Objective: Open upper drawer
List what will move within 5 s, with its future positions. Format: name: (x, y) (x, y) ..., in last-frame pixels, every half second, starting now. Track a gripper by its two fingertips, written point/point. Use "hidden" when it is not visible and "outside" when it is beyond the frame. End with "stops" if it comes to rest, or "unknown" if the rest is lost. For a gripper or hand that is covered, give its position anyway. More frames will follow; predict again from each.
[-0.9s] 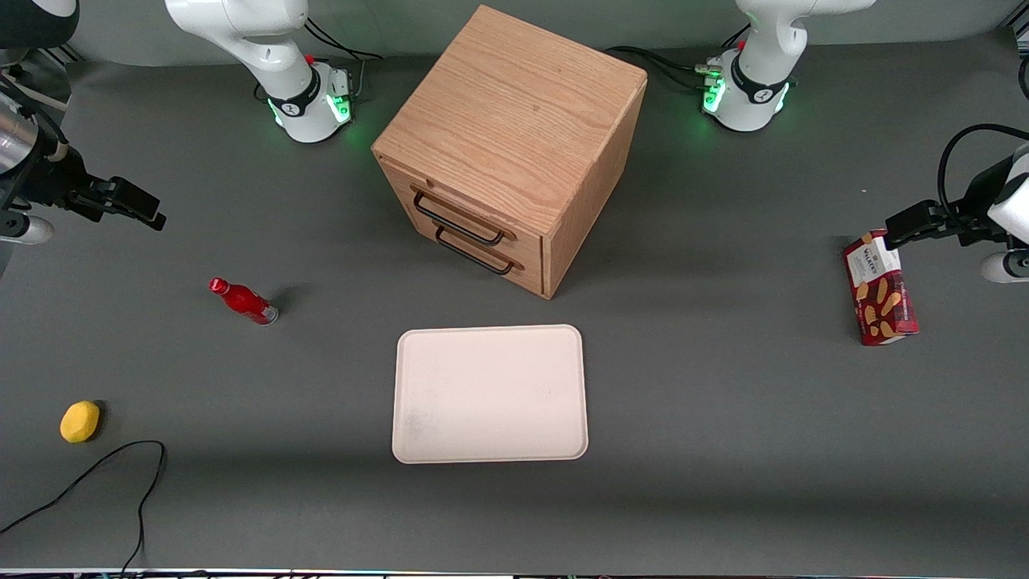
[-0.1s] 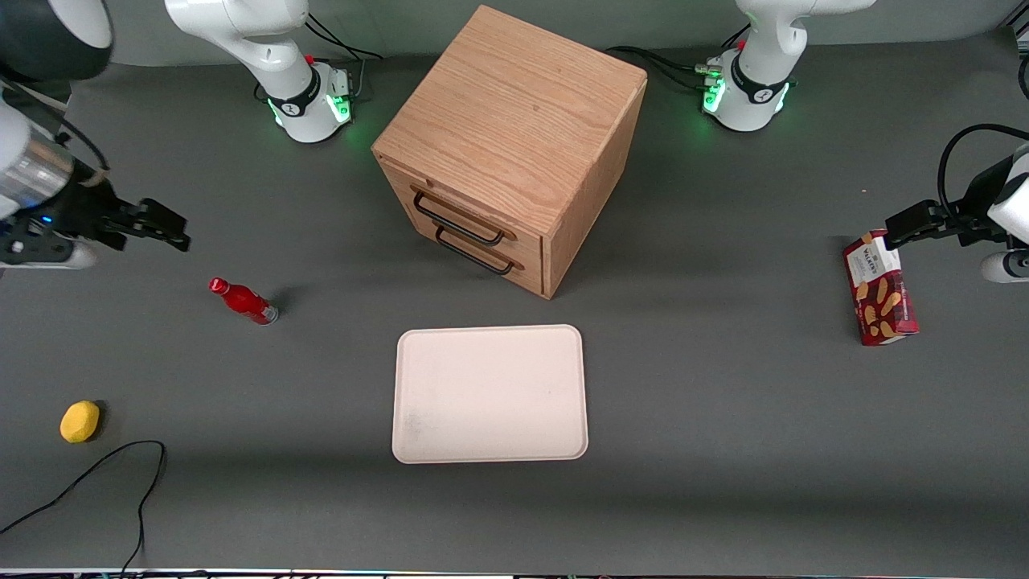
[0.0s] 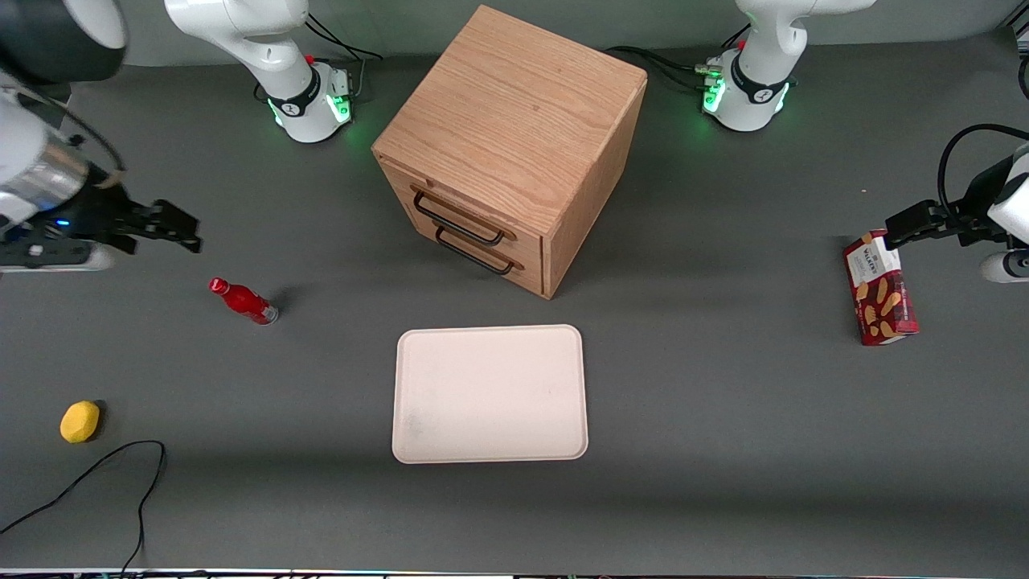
upper wooden drawer: (492, 164) (492, 164) (492, 164) (492, 164) (492, 164) (491, 166) (488, 170) (486, 175) (468, 203) (453, 228) (439, 250)
gripper: (141, 250)/(201, 248) (276, 242)/(332, 210) (367, 240)/(403, 190) (389, 236)/(419, 187) (413, 251)/(440, 205) (422, 258)/(448, 213) (427, 266)/(452, 222) (424, 286)/(449, 242) (395, 313)/(424, 270) (375, 342)/(407, 300) (350, 368)/(386, 326)

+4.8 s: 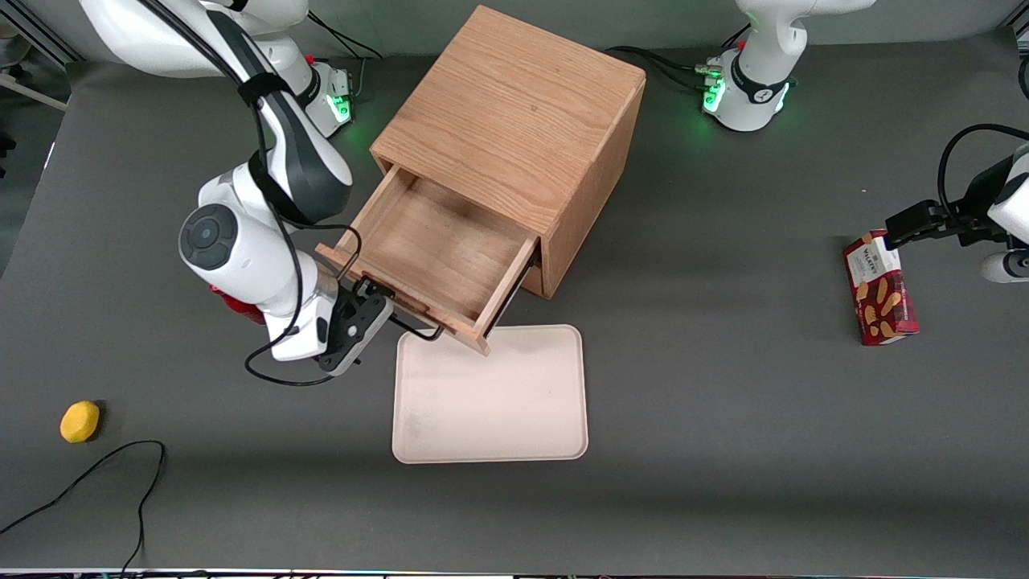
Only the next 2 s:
upper wooden drawer: (442, 246) (433, 260) (431, 264) stops
gripper: (357, 361)/(391, 319) (341, 375)/(378, 333) (338, 379)/(375, 338) (327, 369)/(367, 325) (154, 337)/(211, 304)

